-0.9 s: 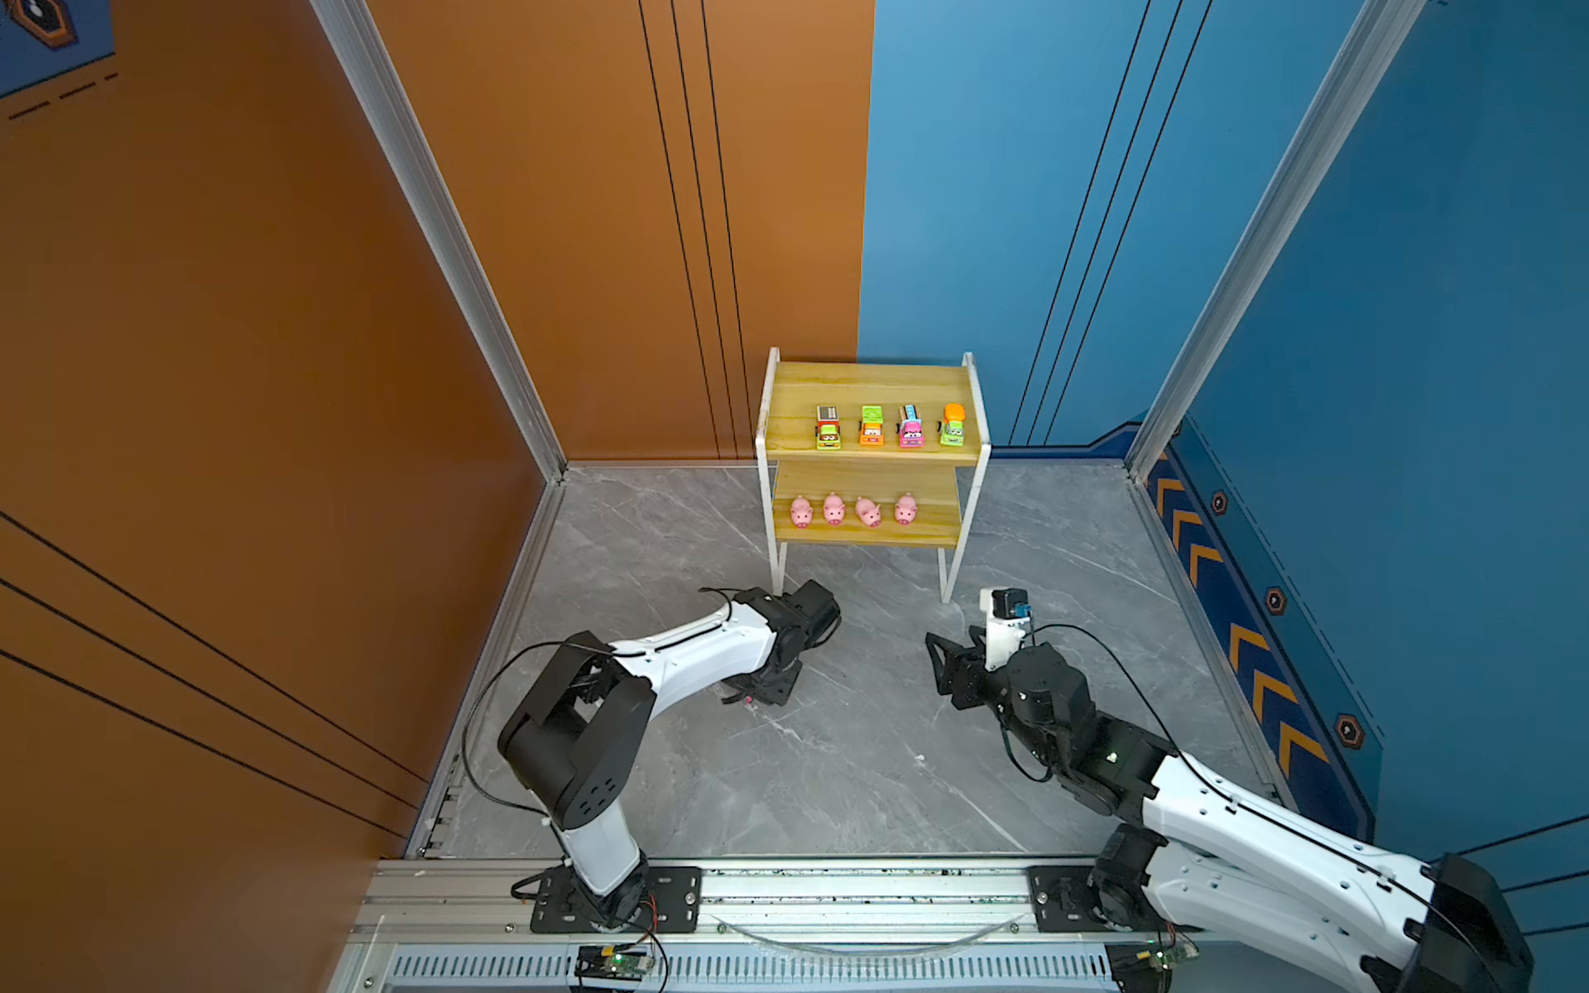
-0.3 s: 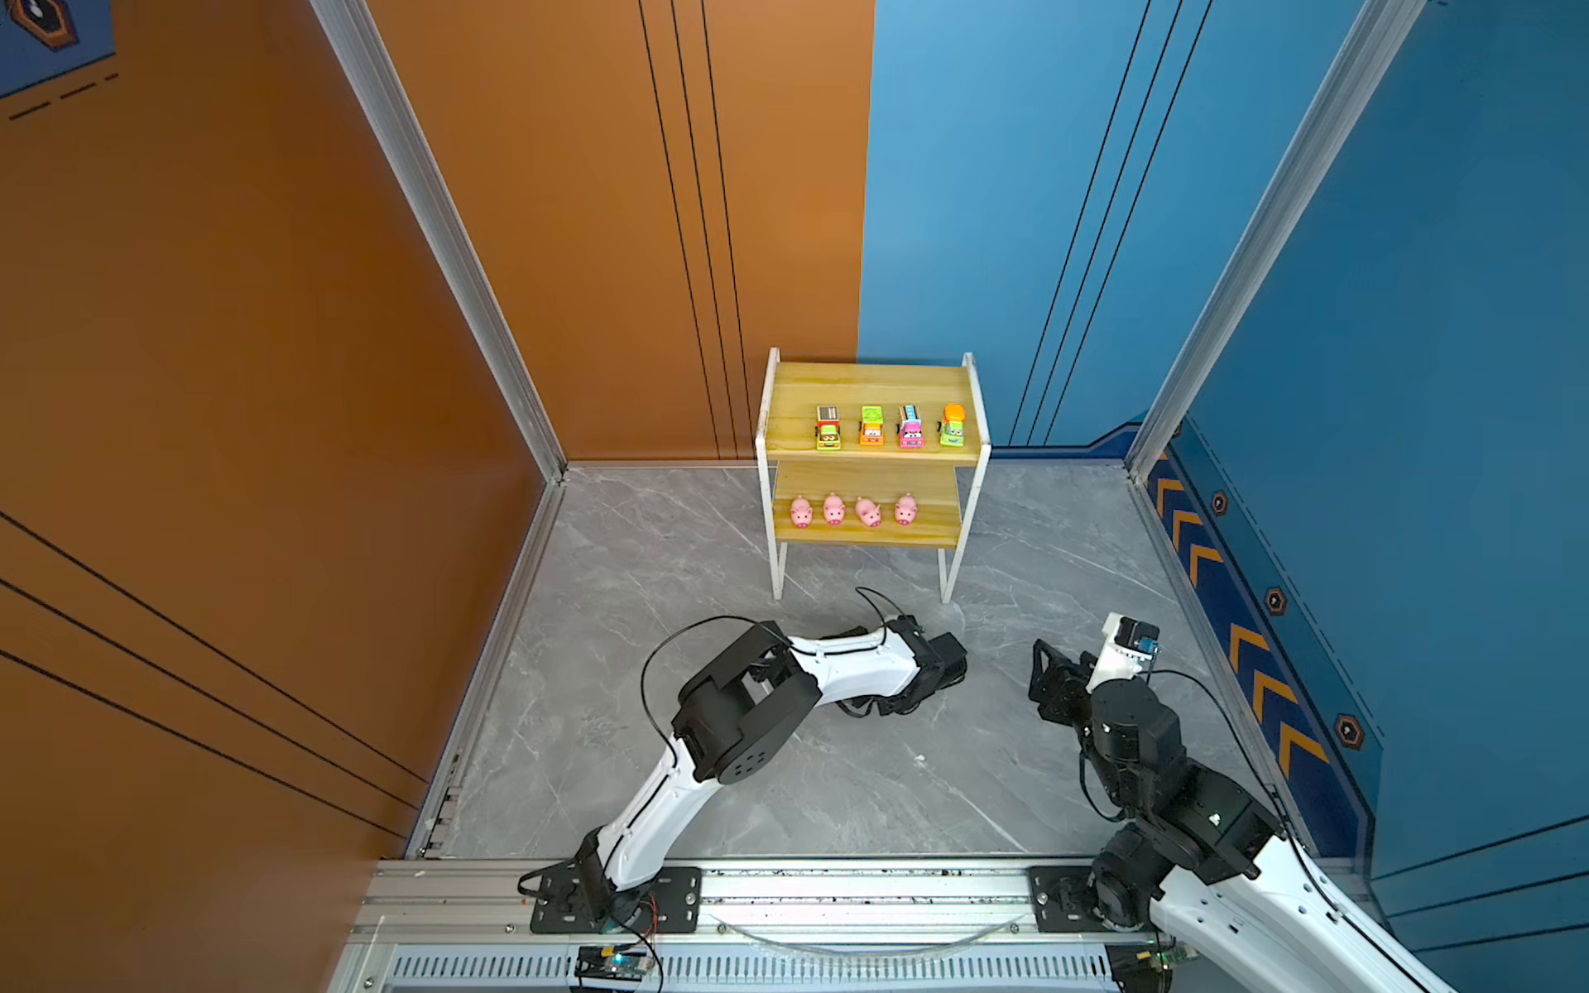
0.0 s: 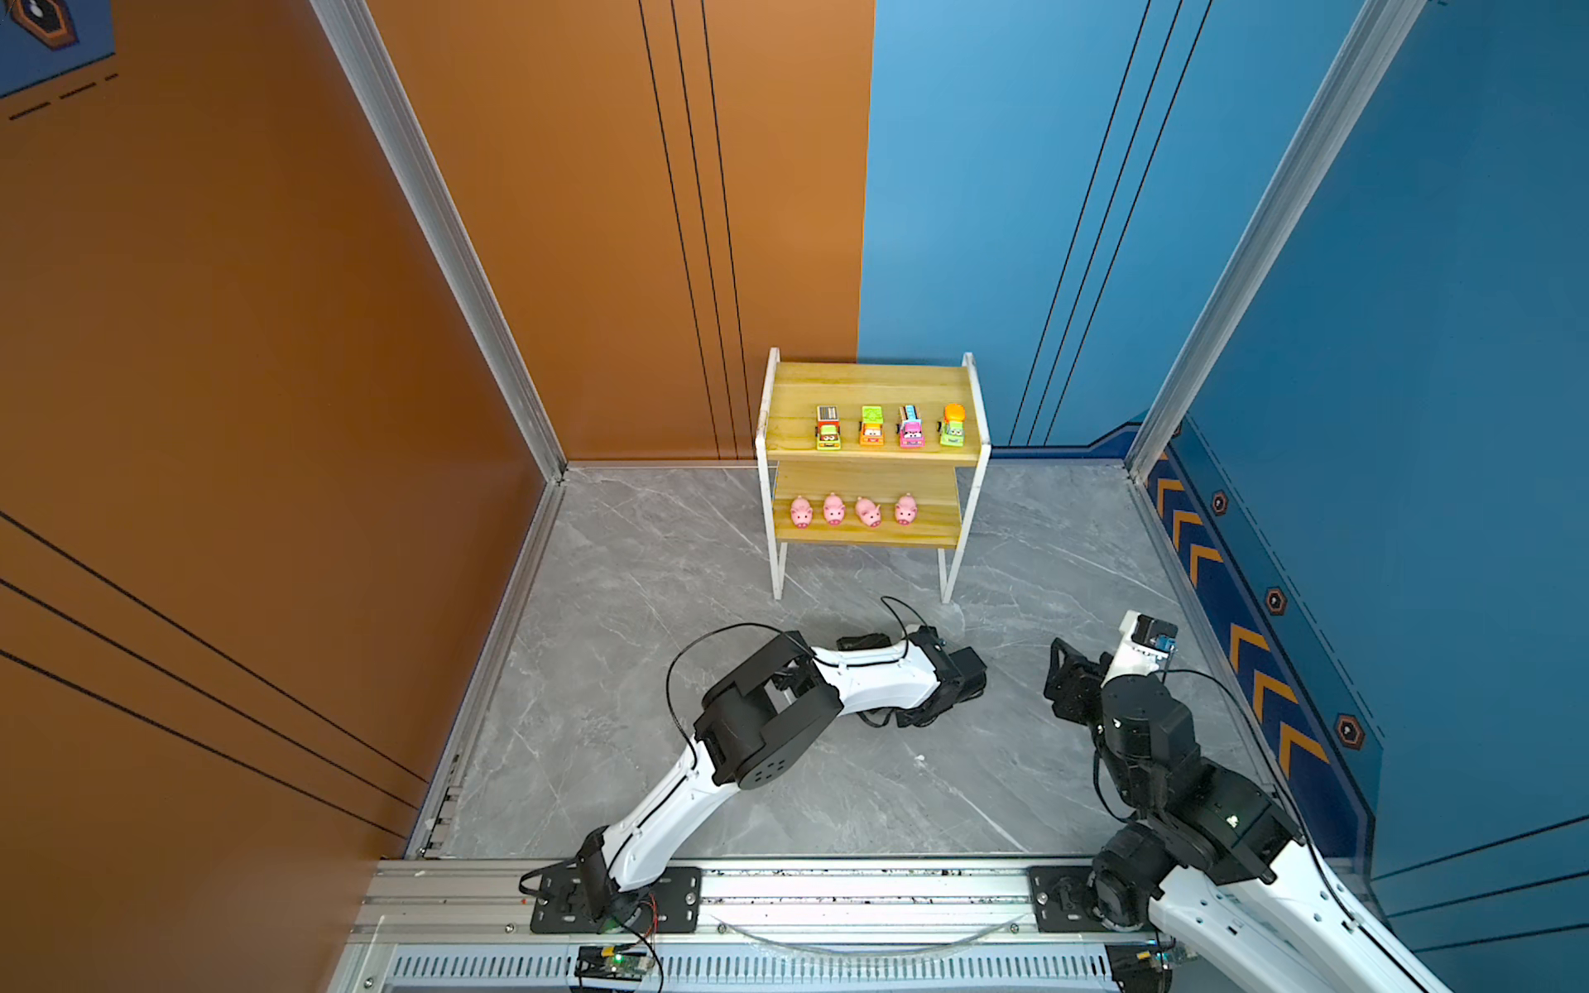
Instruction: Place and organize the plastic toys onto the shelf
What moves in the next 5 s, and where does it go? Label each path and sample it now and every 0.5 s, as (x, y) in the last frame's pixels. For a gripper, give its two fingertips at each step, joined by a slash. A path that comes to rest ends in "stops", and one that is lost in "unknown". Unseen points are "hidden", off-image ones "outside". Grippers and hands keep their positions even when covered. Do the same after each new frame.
pink and green toy car: hidden hidden hidden (866, 675) (866, 675) (866, 677) (872, 668) (871, 653) (886, 650) (886, 640) hidden
robot's left gripper: (842, 641)/(849, 662) (849, 661)/(863, 687) (836, 685)/(860, 710) (784, 662)/(823, 674) (732, 635)/(771, 639) (716, 627)/(754, 626) stops
robot's right gripper: (1053, 643)/(1098, 656) (1070, 638)/(1118, 651) (1053, 642)/(1100, 651) (916, 696)/(956, 689) (868, 701)/(904, 697) (864, 690)/(899, 688) (880, 688)/(914, 686) (876, 665)/(910, 661) (898, 657)/(931, 654) (900, 650)/(938, 642) (893, 633)/(935, 634)

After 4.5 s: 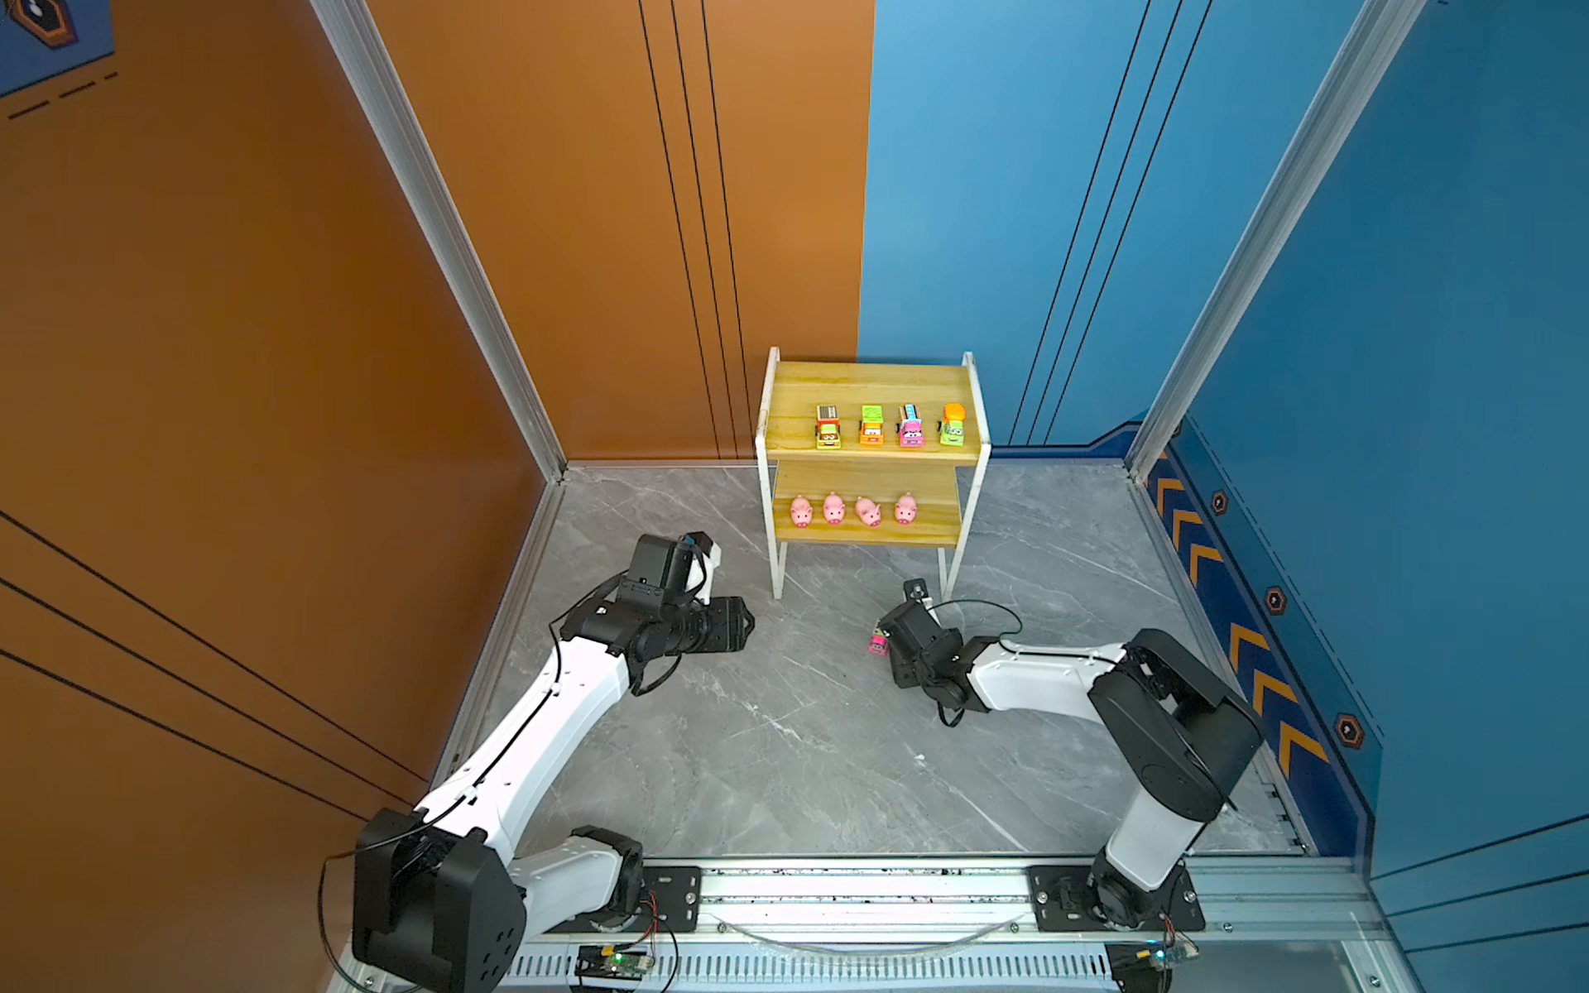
robot's right gripper: (900, 650)/(938, 642) (893, 633)/(935, 634) (853, 626)/(892, 632) (864, 627)/(890, 632) (863, 623)/(878, 623) (802, 523)/(822, 519) (774, 428)/(795, 425) (782, 408)/(803, 406) stops

